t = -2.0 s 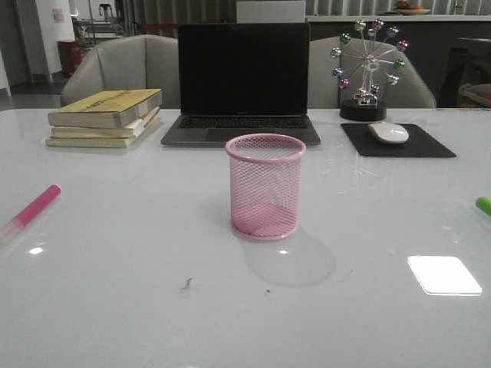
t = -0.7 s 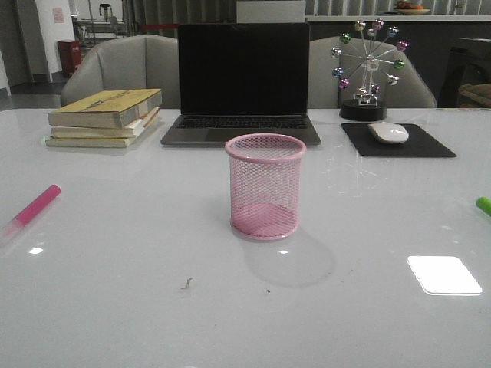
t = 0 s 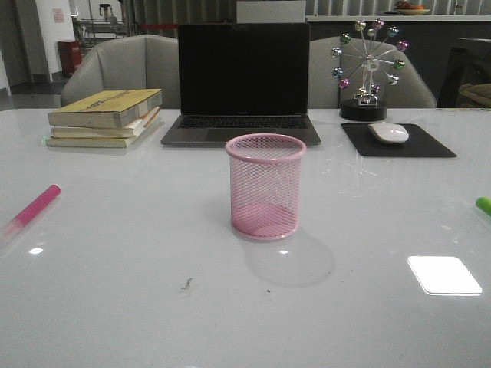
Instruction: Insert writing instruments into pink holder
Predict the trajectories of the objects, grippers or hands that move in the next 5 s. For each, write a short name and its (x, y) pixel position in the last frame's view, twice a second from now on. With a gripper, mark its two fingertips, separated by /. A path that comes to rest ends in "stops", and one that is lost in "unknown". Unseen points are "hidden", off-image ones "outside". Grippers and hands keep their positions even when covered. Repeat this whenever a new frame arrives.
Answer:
green marker pen: (485, 205) (485, 205) (485, 205) (485, 205) (485, 205) (472, 175) (457, 136) (441, 98) (331, 66) (266, 124) (259, 170)
robot's left gripper: outside outside outside outside (11, 92)/(63, 106) (15, 93)/(67, 108) stops
robot's right gripper: outside outside outside outside outside (472, 210)/outside (479, 218)/outside (437, 91)/(461, 91) outside (249, 88)/(270, 85) (250, 36)/(292, 32)

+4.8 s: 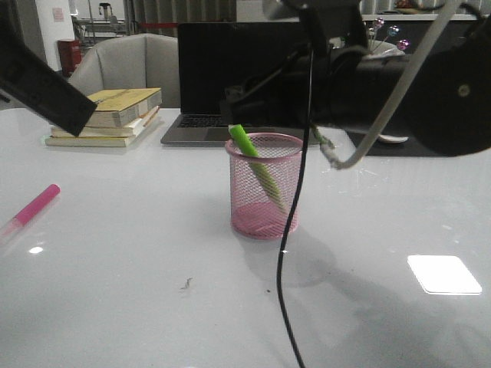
pink marker pen: (30, 212) (30, 212) (30, 212) (30, 212) (30, 212) (30, 212) (29, 213) (25, 215) (16, 151) (62, 39) (227, 29)
robot's left gripper: (15, 92)/(67, 107) (15, 93)/(68, 108) (16, 93)/(68, 108) outside/(45, 110) outside outside/(46, 174) (16, 206)/(64, 209) (30, 206)/(56, 207) (30, 174)/(45, 175) outside outside
robot's right gripper: (241, 102)/(276, 96) outside outside outside stops

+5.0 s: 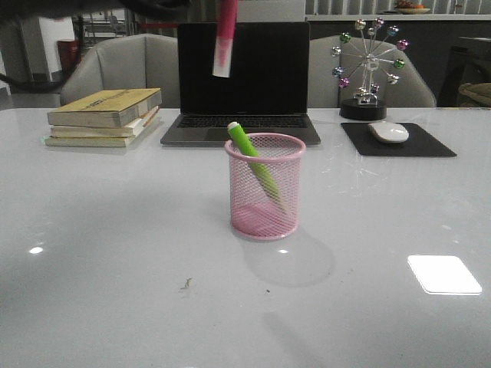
pink marker pen: (226, 28) (243, 75) (260, 123) (276, 170) stops
robot's left gripper: outside (288, 47)/(306, 48) (289, 82)/(310, 84) (282, 70)/(318, 74) outside outside outside outside outside outside outside

